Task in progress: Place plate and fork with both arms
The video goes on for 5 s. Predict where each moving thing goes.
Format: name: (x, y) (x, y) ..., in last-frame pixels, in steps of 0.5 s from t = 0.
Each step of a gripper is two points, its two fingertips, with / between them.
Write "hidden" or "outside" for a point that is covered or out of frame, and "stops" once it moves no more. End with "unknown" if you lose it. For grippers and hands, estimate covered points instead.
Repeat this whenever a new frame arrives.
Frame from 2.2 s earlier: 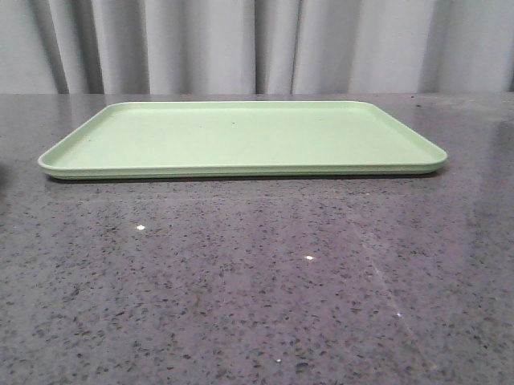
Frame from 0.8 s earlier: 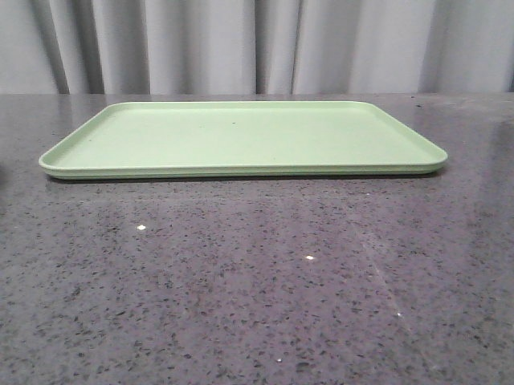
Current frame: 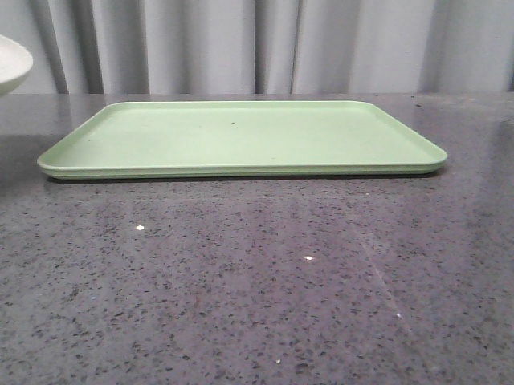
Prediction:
pale pink plate: (11, 65) (91, 58) (163, 80) (216, 112) (216, 125) stops
yellow fork: hidden (117, 57) (189, 80) (242, 111) (242, 123) stops
light blue spoon: hidden (75, 54) (152, 78) (209, 111) (210, 122) stops
robot's left gripper: outside outside (129, 65)/(131, 64) (139, 108)/(141, 107) (133, 117)/(146, 109) (126, 113)/(152, 97) (55, 37)/(85, 19) outside outside stops
robot's right gripper: outside outside outside outside outside outside outside outside outside (255, 35)/(306, 39) (240, 111)/(288, 114)

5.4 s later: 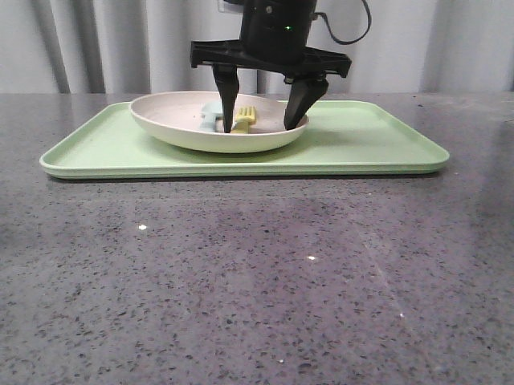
yellow fork: (243, 122) (255, 121) (264, 121) (276, 98) (302, 97) (328, 96) (339, 100) (300, 124) (297, 132) stops
robot's right gripper: (237, 124)/(284, 127) (245, 127)/(274, 129) (254, 129)/(262, 130) (269, 82)/(278, 83) (350, 39)/(359, 40) (349, 57)/(358, 57) (341, 80)/(351, 80) (329, 79)/(362, 81) (329, 79)/(362, 81) (335, 43)/(369, 46) outside

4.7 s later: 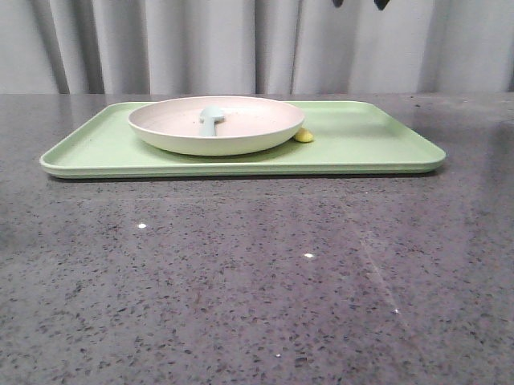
robot's right gripper: outside/(379, 2) outside outside outside stops

